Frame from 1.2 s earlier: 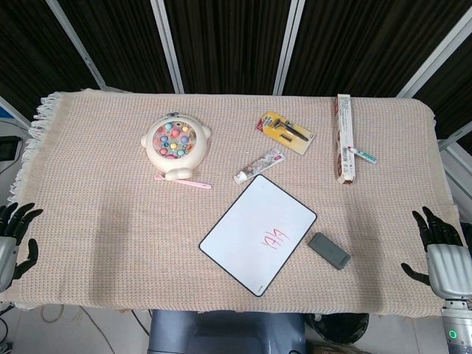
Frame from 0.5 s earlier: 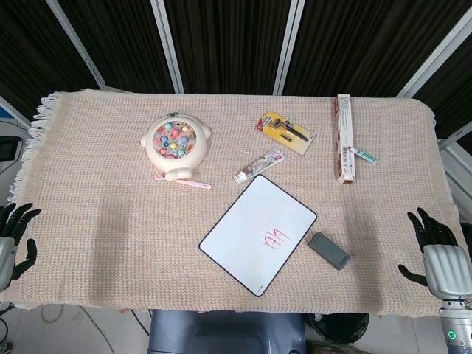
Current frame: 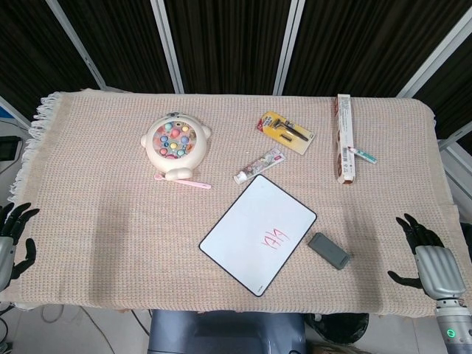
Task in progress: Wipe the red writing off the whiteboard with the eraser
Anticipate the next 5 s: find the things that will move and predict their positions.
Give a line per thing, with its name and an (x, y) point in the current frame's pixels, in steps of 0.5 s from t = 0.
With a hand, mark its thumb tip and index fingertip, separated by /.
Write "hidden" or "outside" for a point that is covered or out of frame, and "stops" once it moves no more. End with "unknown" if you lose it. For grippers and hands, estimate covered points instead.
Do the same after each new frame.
dark grey eraser: (329, 251) (329, 251) (329, 251) (329, 251) (329, 251) (329, 250) (329, 249) (328, 248) (325, 239) (311, 222) (290, 217)
right robot hand: (388, 271)/(396, 218) (373, 273)/(380, 218) (351, 270)/(358, 216) (332, 266)/(339, 217) (327, 265)/(334, 223) (327, 260)/(331, 229) (326, 259)/(329, 233) (324, 259)/(328, 236) (322, 250)/(325, 226) (309, 233)/(310, 209) (289, 227)/(287, 204)

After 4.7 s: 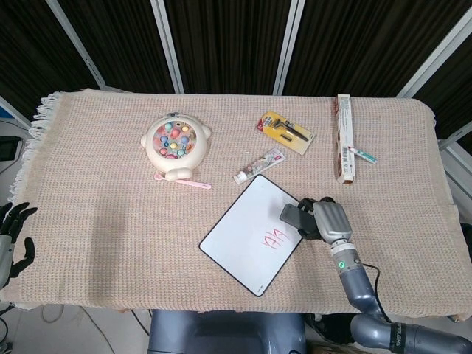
dark grey eraser: (300, 219) (283, 215) (278, 227) (273, 242) (273, 240) (280, 223) (302, 214) (322, 222) (338, 231) (346, 234) (347, 235)
right robot hand: (299, 230)/(299, 206) (282, 226)/(280, 203) (276, 238)/(273, 214) (273, 253)/(268, 230) (272, 251)/(268, 227) (278, 234)/(277, 210) (300, 225)/(299, 201) (321, 234)/(320, 209) (337, 242)/(335, 218) (350, 249)/(343, 211) (361, 248)/(352, 198)

